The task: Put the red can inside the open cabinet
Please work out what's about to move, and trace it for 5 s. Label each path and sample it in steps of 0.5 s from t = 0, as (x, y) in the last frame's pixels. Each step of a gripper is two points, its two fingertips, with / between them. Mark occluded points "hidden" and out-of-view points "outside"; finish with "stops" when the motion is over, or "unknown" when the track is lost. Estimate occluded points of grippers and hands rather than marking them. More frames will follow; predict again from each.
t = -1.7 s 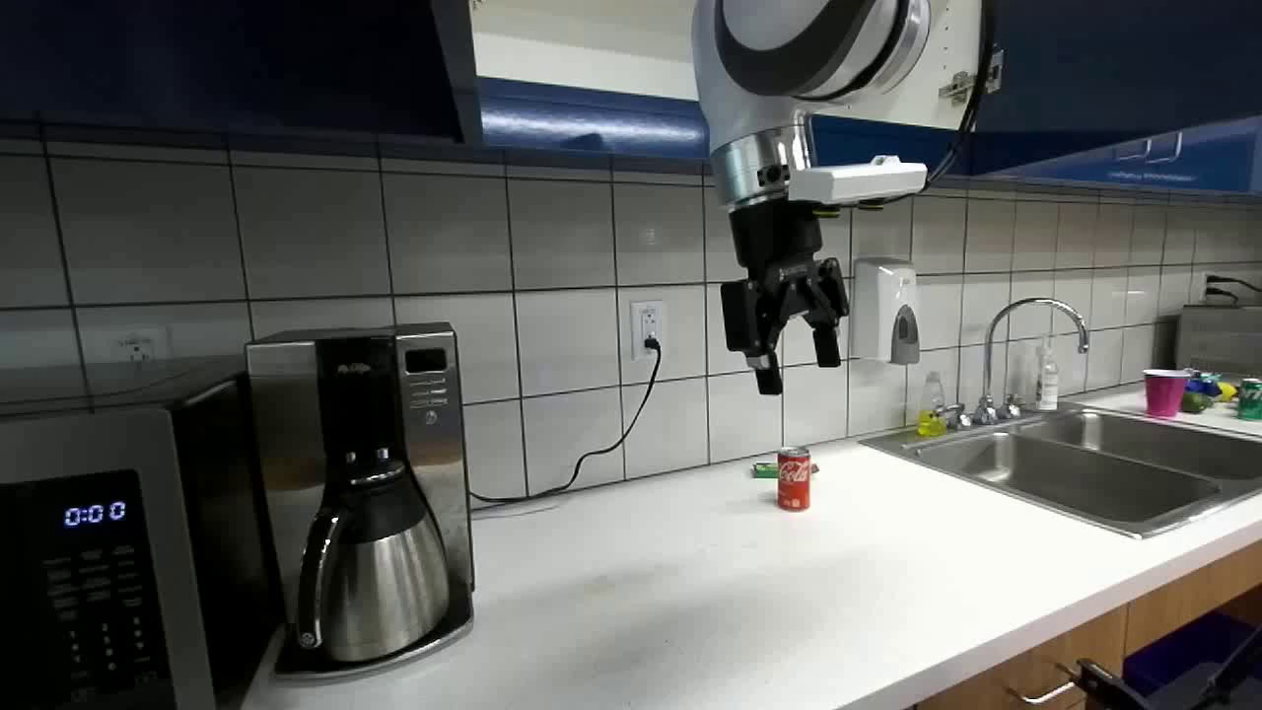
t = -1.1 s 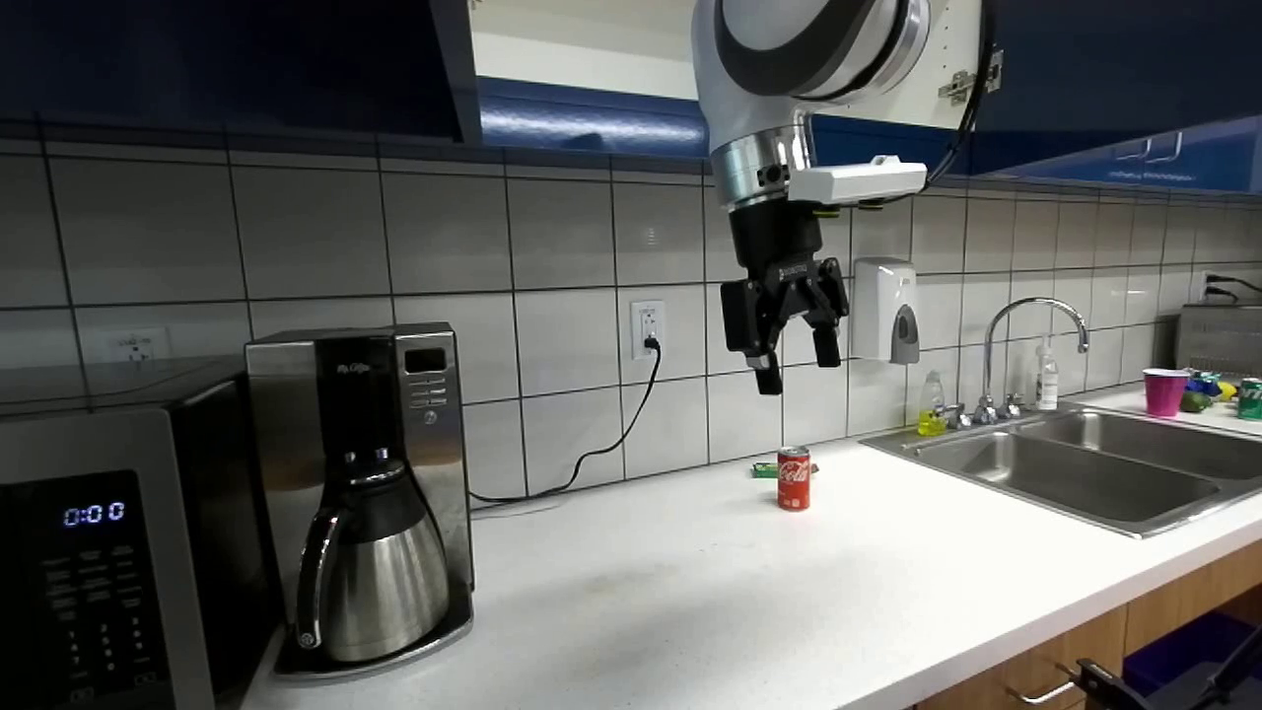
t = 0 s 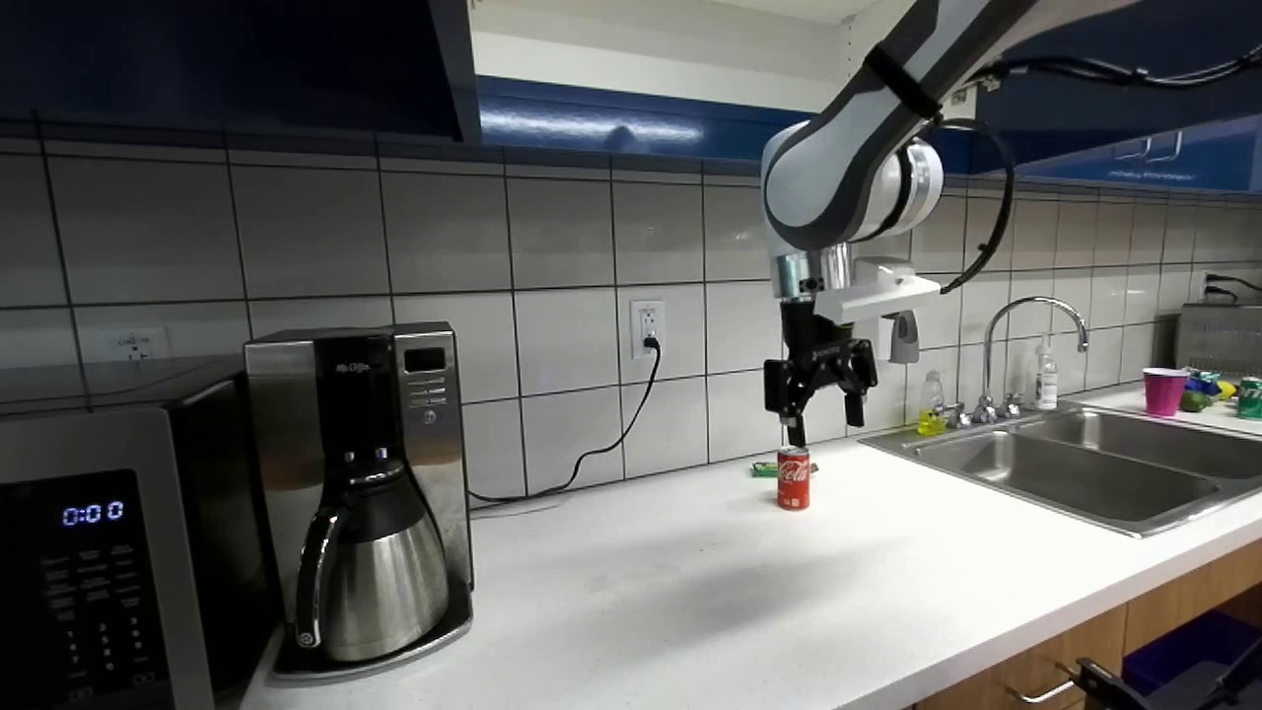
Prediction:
red soda can: (793, 479) (793, 479) (793, 479) (793, 479) (793, 479) (793, 479) (793, 479) (793, 479) (786, 479) (772, 464) (757, 446)
gripper: (852, 426)/(801, 446) (874, 464)/(827, 484) (868, 476)/(821, 495) (847, 477)/(801, 493) (833, 475)/(787, 489) (831, 472)/(786, 486) (826, 470)/(781, 484) (812, 474)/(779, 485) (804, 474)/(774, 484) (782, 461)/(750, 472) (773, 443)/(738, 455)

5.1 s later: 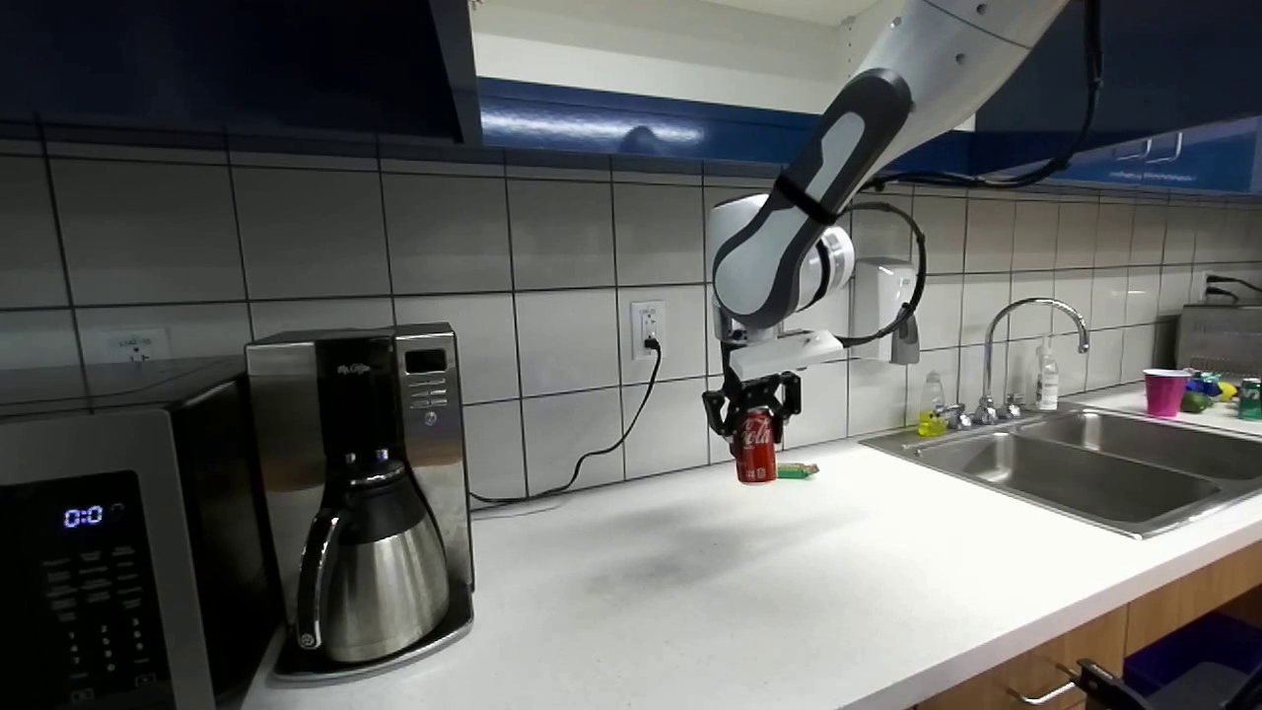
red soda can: (755, 444) (759, 368) (762, 293) (764, 215) (756, 126) (747, 64) (741, 49) (741, 35) (738, 42) (741, 57) (746, 64)
gripper: (773, 442)/(738, 454) (782, 412)/(743, 425) (786, 332)/(743, 345) (788, 214)/(742, 225) (785, 112)/(738, 118) (770, 66)/(724, 71) (764, 52)/(719, 58) (769, 29)/(724, 35) (763, 40)/(719, 46) (765, 64)/(723, 71) (769, 69)/(728, 77)

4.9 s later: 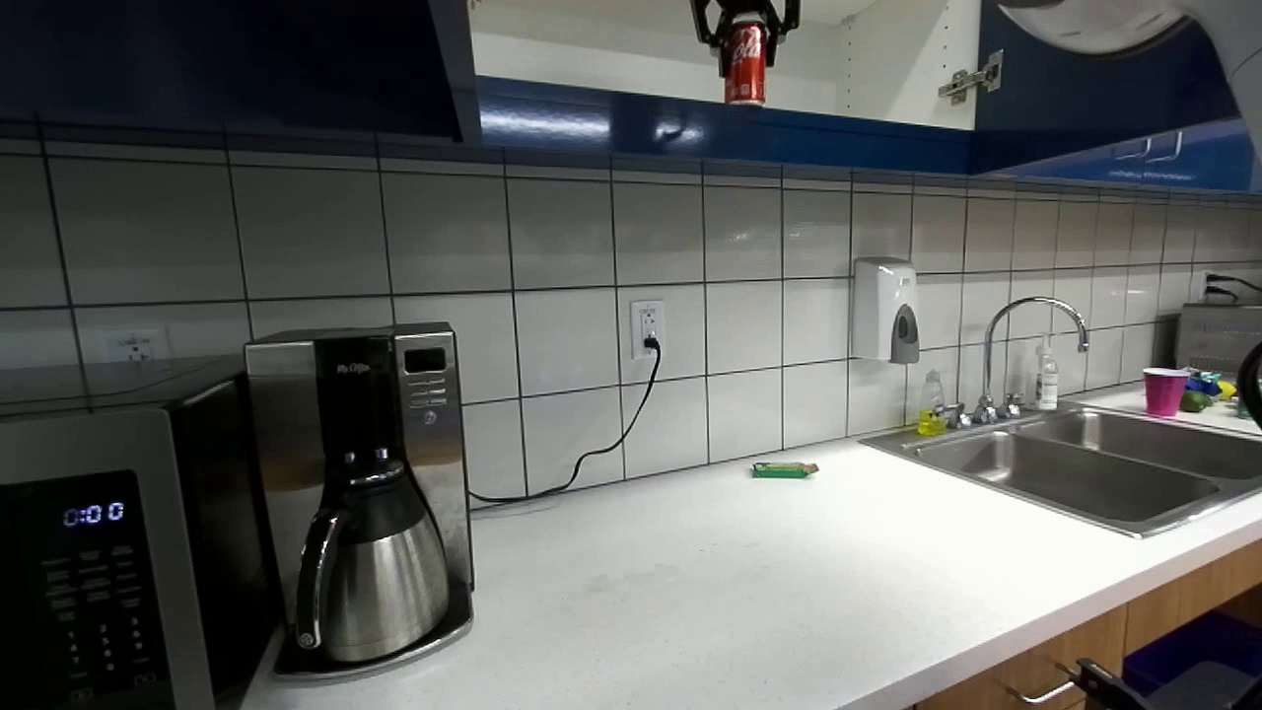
gripper: (769, 68)/(727, 76) (775, 68)/(728, 77) (783, 59)/(725, 68) (771, 58)/(711, 63) (766, 37)/(703, 42) outside outside (759, 10)/(686, 8) (776, 100)/(705, 105) (829, 215)/(758, 228) (881, 283)/(809, 303)

